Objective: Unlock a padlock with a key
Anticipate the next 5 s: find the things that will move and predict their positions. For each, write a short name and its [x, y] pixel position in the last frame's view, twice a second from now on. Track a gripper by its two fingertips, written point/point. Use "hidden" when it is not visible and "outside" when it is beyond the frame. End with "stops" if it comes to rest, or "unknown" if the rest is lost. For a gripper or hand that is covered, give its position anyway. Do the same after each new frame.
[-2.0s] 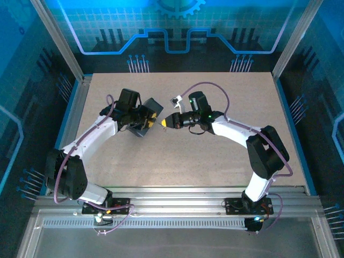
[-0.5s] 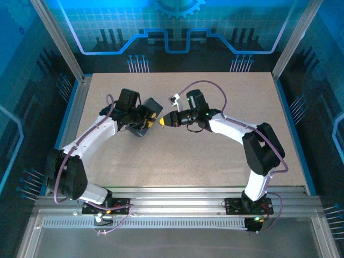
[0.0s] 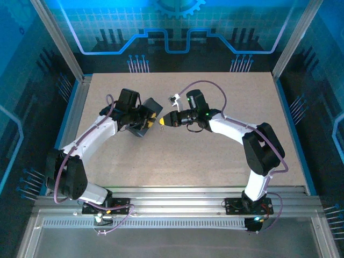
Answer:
robot's right gripper: [161, 120]/[161, 120] [161, 120]/[161, 120] [161, 120]/[161, 120] [161, 119]/[161, 119] [159, 118]/[159, 118] [157, 117]/[158, 117] [156, 115]/[156, 115] [154, 115]/[156, 115] [155, 115]/[159, 115] [159, 115]/[162, 115] [159, 117]/[162, 117]

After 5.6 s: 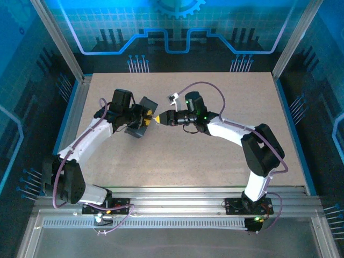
dark gray rectangular block: [141, 117] [140, 117] [139, 117] [139, 118] [141, 120] [139, 122] [138, 124] stops
small metal key with key ring: [155, 120] [155, 120] [153, 120] [152, 121] [149, 122] [149, 123] stops
robot's left gripper: [148, 117]/[149, 111] [148, 117]/[149, 111] [146, 116]/[147, 111] [145, 119]/[147, 113] [144, 118]/[146, 113] [143, 119]/[144, 114] [141, 121]/[143, 116] [140, 121]/[142, 116] [142, 121]/[144, 116] stops
robot's right gripper: [157, 118]/[159, 118] [157, 118]/[157, 118] [155, 118]/[155, 118] [154, 120]/[154, 120] [151, 119]/[151, 119] [151, 121]/[151, 121] [148, 121]/[148, 121] [147, 121]/[147, 121] [156, 116]/[159, 117] [164, 123]/[167, 118] [157, 126]/[158, 120]

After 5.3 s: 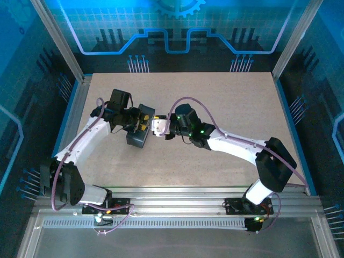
robot's right gripper: [154, 125]/[155, 119] [152, 127]/[153, 121] [151, 125]/[151, 120] [152, 128]/[153, 122] [153, 126]/[153, 121] [151, 122]/[151, 120] [151, 119]/[151, 119] [152, 118]/[152, 118] [150, 117]/[151, 119] [164, 115]/[166, 116] [157, 122]/[158, 116]

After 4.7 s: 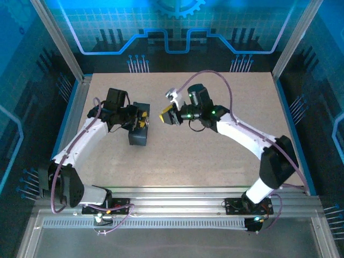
robot's right gripper: [161, 115]/[164, 112] [157, 121]/[157, 115] [154, 121]/[153, 116] [152, 122]/[151, 117] [149, 121]/[148, 118] [149, 119]/[149, 119] [149, 118]/[149, 118] [150, 115]/[150, 115] [155, 115]/[155, 115] [156, 110]/[160, 109] [149, 120]/[152, 119]

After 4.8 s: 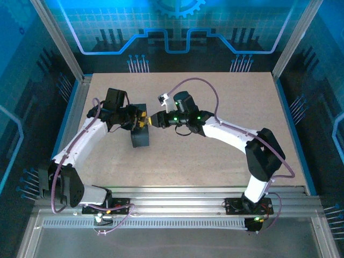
robot's right gripper: [150, 118]/[154, 118] [149, 119]/[149, 119] [148, 118]/[148, 118] [146, 117]/[146, 117] [158, 109]/[161, 111] [158, 125]/[159, 116] [154, 122]/[153, 114] [151, 124]/[150, 118] [149, 122]/[148, 116] [149, 123]/[148, 117] [151, 118]/[150, 112]

